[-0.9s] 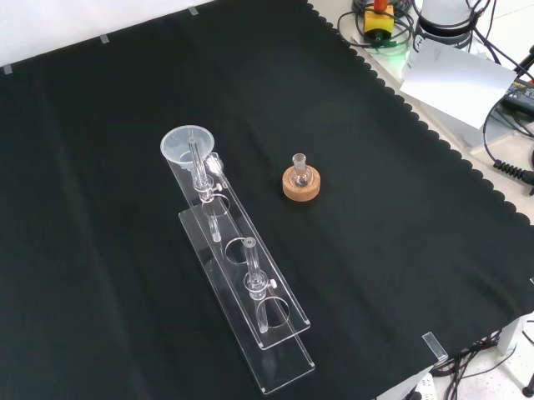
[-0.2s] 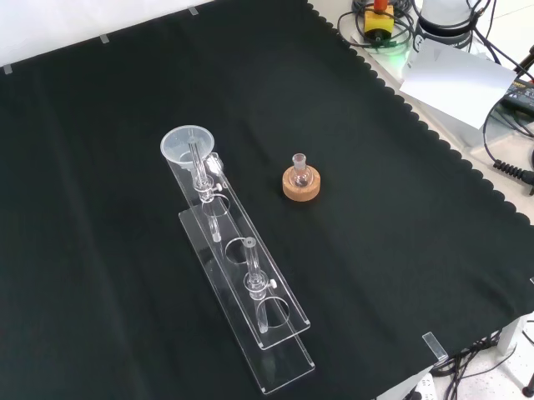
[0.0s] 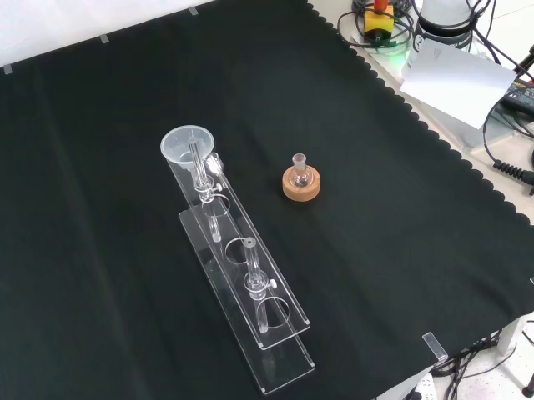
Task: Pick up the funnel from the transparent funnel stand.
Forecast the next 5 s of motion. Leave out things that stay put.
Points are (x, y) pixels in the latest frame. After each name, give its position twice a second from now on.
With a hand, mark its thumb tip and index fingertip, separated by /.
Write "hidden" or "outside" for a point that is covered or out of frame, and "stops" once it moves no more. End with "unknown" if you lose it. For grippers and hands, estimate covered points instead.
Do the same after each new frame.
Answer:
five-fingered robot hand: outside outside outside (216, 48)/(159, 47) (216, 91)/(155, 90) (217, 125)/(151, 126) (215, 137)/(145, 138) (215, 141)/(140, 144) stops

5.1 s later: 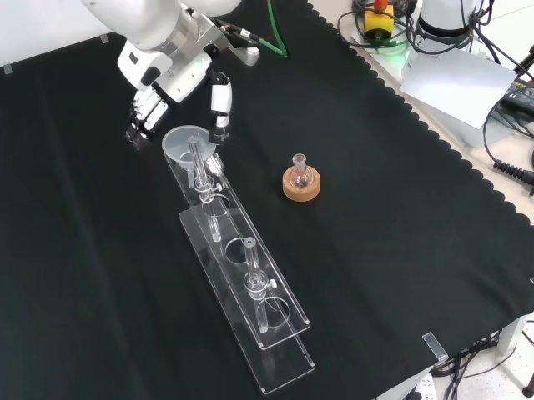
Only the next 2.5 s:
five-fingered robot hand: (217, 143)/(139, 147) (222, 145)/(143, 149) (226, 148)/(148, 152) (230, 151)/(152, 155) (228, 154)/(150, 161) (232, 151)/(161, 162)

